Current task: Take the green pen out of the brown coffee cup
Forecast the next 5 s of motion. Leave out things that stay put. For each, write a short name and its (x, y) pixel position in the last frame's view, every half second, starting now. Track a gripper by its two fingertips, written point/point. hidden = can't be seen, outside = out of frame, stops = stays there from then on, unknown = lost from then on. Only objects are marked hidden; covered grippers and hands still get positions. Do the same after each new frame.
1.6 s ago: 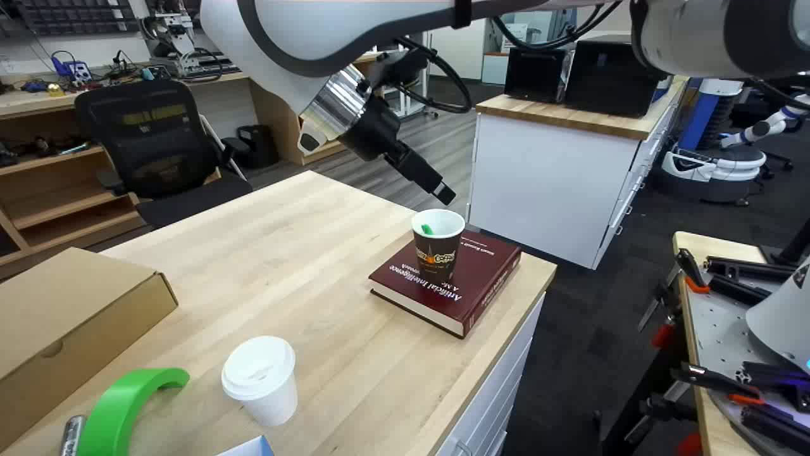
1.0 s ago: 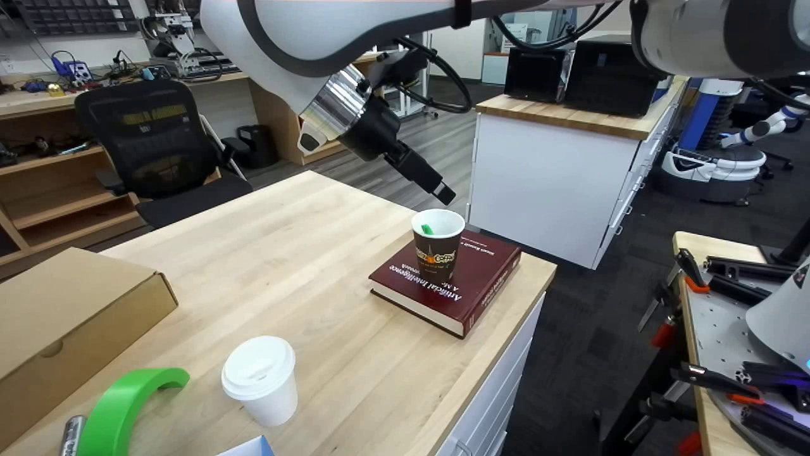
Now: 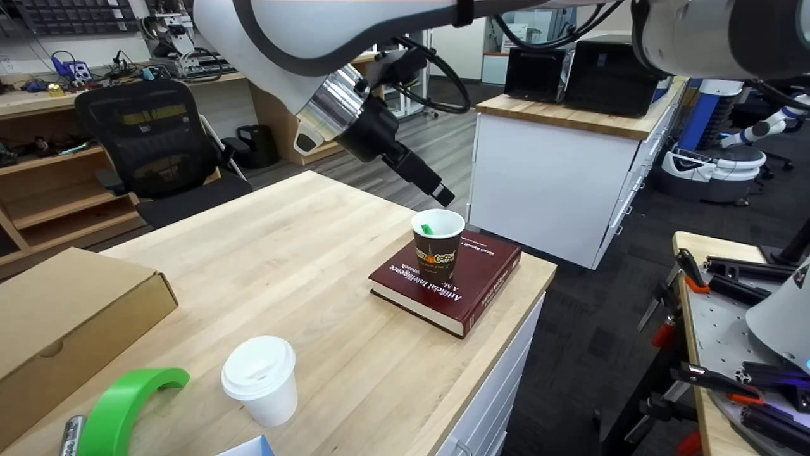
gripper: (425, 183)/(448, 201) (413, 192)/(427, 217) (389, 206)/(384, 239) (371, 210)/(351, 246) (377, 214)/(349, 250) (393, 218)/(363, 254) (393, 217)/(363, 253) (377, 197)/(338, 228) (394, 199)/(350, 226) (431, 209)/(386, 235) (442, 219)/(398, 241)

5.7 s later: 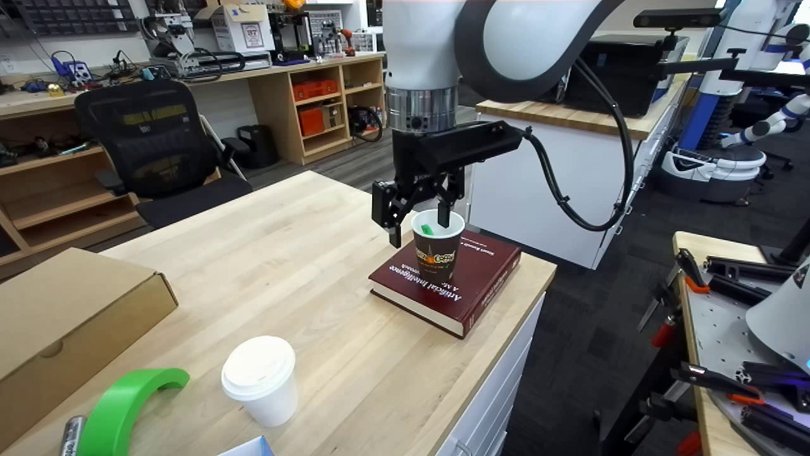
brown paper coffee cup: (437, 246) (437, 247) (440, 250) (445, 254) (447, 256) (447, 256) (447, 256) (447, 256) (447, 256) (447, 256) (444, 265)
gripper: (440, 225)/(397, 243) (436, 227)/(400, 242) (427, 238)/(412, 244) (435, 237)/(425, 241) (450, 225)/(417, 237) (454, 214)/(411, 230) (439, 213)/(397, 229) (439, 220)/(398, 236) (443, 221)/(401, 238) (438, 225)/(405, 239) (427, 233)/(415, 238)

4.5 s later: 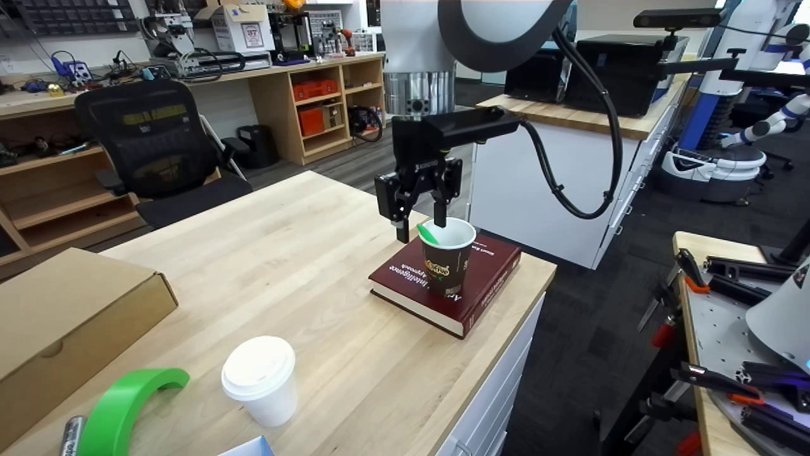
green-capped pen: (438, 255) (438, 263) (435, 267) (433, 264) (439, 244) (446, 211) (454, 183) (464, 205) (473, 227) (470, 244) (465, 257)
brown paper coffee cup: (447, 256) (445, 264) (439, 272) stops
gripper: (438, 225)/(404, 239) (428, 232)/(414, 238) (424, 235)/(418, 237) (422, 230)/(416, 233) (428, 208)/(422, 210) (437, 173)/(430, 174) (450, 137)/(443, 138) (461, 152)/(455, 153) (466, 192)/(460, 194) (460, 217)/(455, 218) (451, 227)/(447, 228)

